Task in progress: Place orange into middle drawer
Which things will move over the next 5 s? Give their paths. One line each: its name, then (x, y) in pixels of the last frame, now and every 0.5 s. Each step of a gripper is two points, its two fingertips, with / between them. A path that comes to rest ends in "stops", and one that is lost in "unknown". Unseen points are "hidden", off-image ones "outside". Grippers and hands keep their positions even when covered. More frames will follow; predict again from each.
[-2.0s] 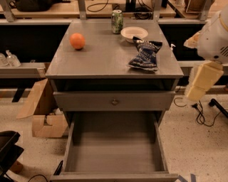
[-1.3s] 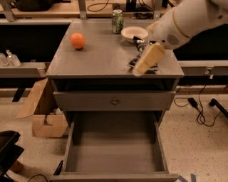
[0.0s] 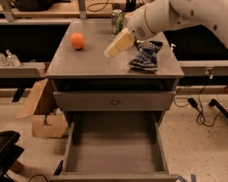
orange: (77, 41) (77, 41) (77, 41) (77, 41) (77, 41) (77, 41) (76, 41) (75, 41) (75, 36) (77, 23) hidden
robot gripper with yellow fingers: (107, 55)/(125, 16) (93, 47)/(112, 14) (80, 39)/(99, 13) (71, 44)/(90, 21) (68, 47)/(86, 26) (66, 48)/(82, 30) (67, 45)/(76, 36) (68, 45)/(74, 37) (67, 41)/(74, 32) (68, 29)/(76, 18) (68, 2)/(78, 0)

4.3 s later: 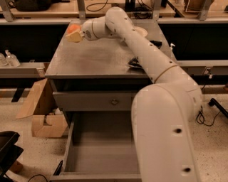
orange: (75, 32) (80, 15) hidden (94, 37) (120, 83) (115, 97) (109, 112) (106, 131) (106, 139) (106, 145) (105, 143)
robot gripper with yellow fingers: (66, 37)/(74, 27) (69, 11)/(78, 5) (69, 16)/(81, 8) (79, 45)/(93, 30) (107, 90)/(123, 74) (103, 105)/(117, 89) (99, 119)/(111, 103) (98, 138)/(108, 123) (98, 146)/(108, 132) (99, 151)/(107, 138) (98, 150)/(107, 137)

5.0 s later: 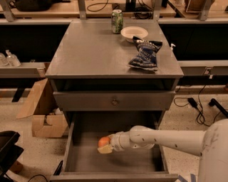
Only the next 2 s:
orange: (105, 143) (107, 144) (108, 144) (104, 147) (95, 154)
robot gripper with yellow fingers: (98, 150)/(107, 137) (101, 149)/(109, 137) (101, 149)/(109, 138) (100, 151)/(110, 137) (98, 157)/(115, 133)

